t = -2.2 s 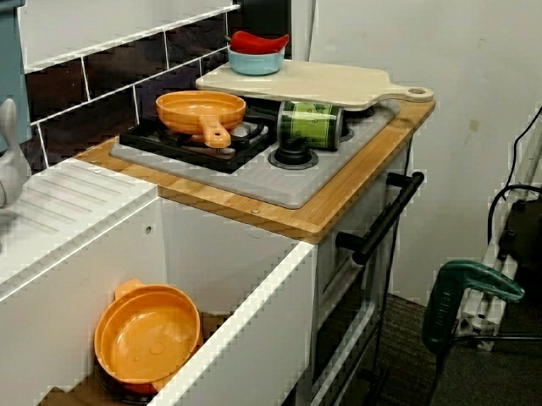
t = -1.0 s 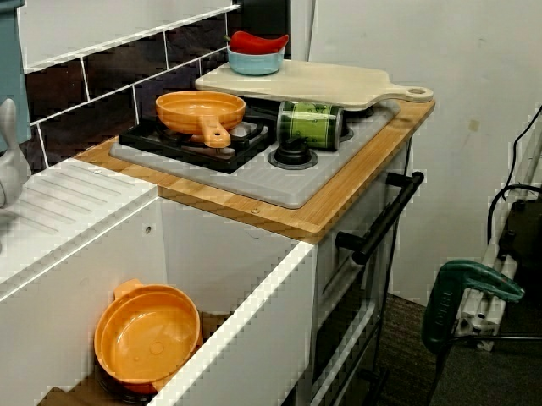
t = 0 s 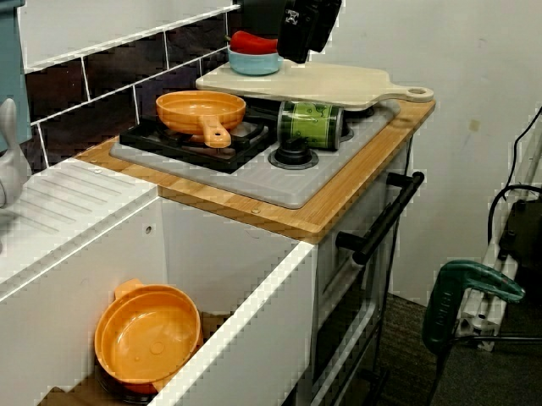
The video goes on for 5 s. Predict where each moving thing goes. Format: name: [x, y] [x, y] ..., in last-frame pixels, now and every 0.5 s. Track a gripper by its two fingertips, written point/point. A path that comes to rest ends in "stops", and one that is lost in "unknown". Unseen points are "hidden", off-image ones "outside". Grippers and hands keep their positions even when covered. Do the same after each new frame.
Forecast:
green tin can: [310, 125] [310, 125] [310, 125] [310, 125] [310, 125] [310, 125] [310, 125] [311, 125] [310, 125] [307, 120] [299, 95]
black robot gripper: [291, 61]/[314, 50] [290, 69]/[312, 58] [289, 77]/[309, 65] [294, 86]/[312, 73] [302, 95]/[319, 81] [303, 104]/[321, 89] [301, 113]/[318, 98] [299, 122]/[316, 107] [296, 124]/[313, 109] [293, 118]/[310, 105] [285, 92]/[303, 80]

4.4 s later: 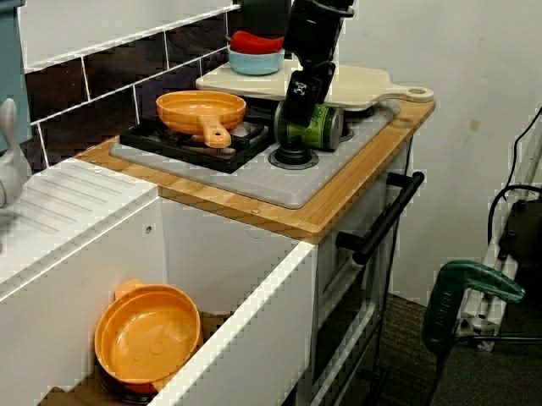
green tin can: [308, 125] [300, 100] [296, 89] [298, 100] [299, 111] stops
black robot gripper: [295, 124]/[311, 110] [287, 98]/[304, 85] [270, 71]/[289, 60] [241, 45]/[261, 36] [212, 19]/[232, 11] [232, 39]/[263, 31] [252, 56]/[289, 50] [269, 69]/[310, 66] [286, 82]/[331, 82] [291, 90]/[336, 92] [287, 96]/[333, 97]

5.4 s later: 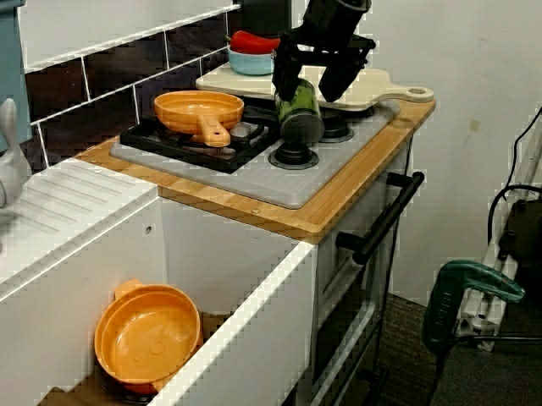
green tin can: [299, 111] [299, 111] [300, 112] [295, 103] [286, 90] [250, 81] [214, 72] [177, 63] [161, 69] [149, 78] [141, 85]
black robot gripper: [285, 100]/[329, 101] [282, 106]/[326, 106] [279, 113]/[322, 112] [274, 108]/[317, 105] [267, 94]/[311, 89] [230, 86]/[275, 79] [194, 78]/[238, 68] [157, 69]/[202, 58] [141, 76]/[187, 62] [129, 85]/[178, 69] [121, 92]/[171, 74]

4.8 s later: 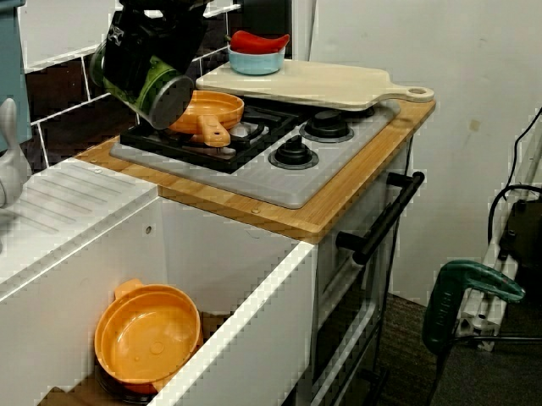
green tin can: [142, 84] [140, 86] [146, 88] [151, 90] [146, 94] [141, 98] [141, 97] [145, 92] [162, 75] [180, 57] [197, 40]
black robot gripper: [122, 91]/[172, 74] [119, 92]/[170, 74] [127, 94]/[172, 77] [136, 97]/[174, 79] [133, 101]/[168, 82] [129, 106]/[162, 85] [129, 105]/[162, 84] [133, 100]/[166, 80] [151, 82]/[180, 65] [168, 64]/[195, 50] [185, 47]/[210, 36]

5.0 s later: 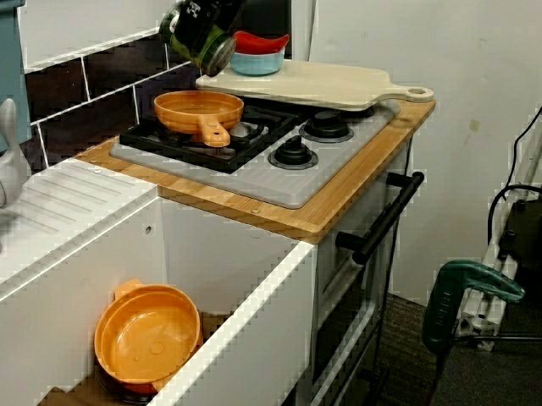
green tin can: [197, 40] [197, 67] [200, 86] [208, 94] [209, 89] [210, 82] [207, 76] [205, 81] [205, 90] [206, 99] [207, 90]
orange frying pan: [200, 115] [200, 115] [201, 116] [204, 117] [208, 119] [213, 121] stops
black robot gripper: [185, 47]/[210, 36] [187, 76]/[208, 63] [192, 97]/[210, 83] [202, 106]/[218, 91] [204, 99]/[220, 85] [203, 89]/[220, 76] [201, 82]/[218, 70] [198, 88]/[215, 75] [199, 97]/[215, 84] [200, 109]/[217, 95] [199, 100]/[218, 86]

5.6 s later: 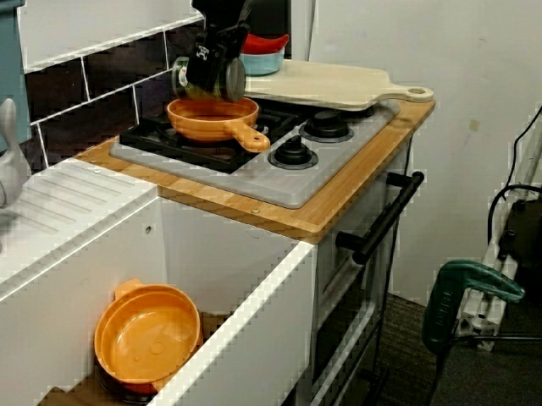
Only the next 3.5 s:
green tin can: [208, 79] [202, 66] [202, 56] [211, 54] [221, 51] [225, 52] [234, 61] [240, 68]
black robot gripper: [198, 89]/[220, 75] [192, 72]/[214, 60] [193, 61]/[215, 49] [203, 56]/[224, 45] [213, 52]/[233, 41] [217, 52]/[238, 43] [223, 60]/[248, 52] [227, 66]/[257, 58]

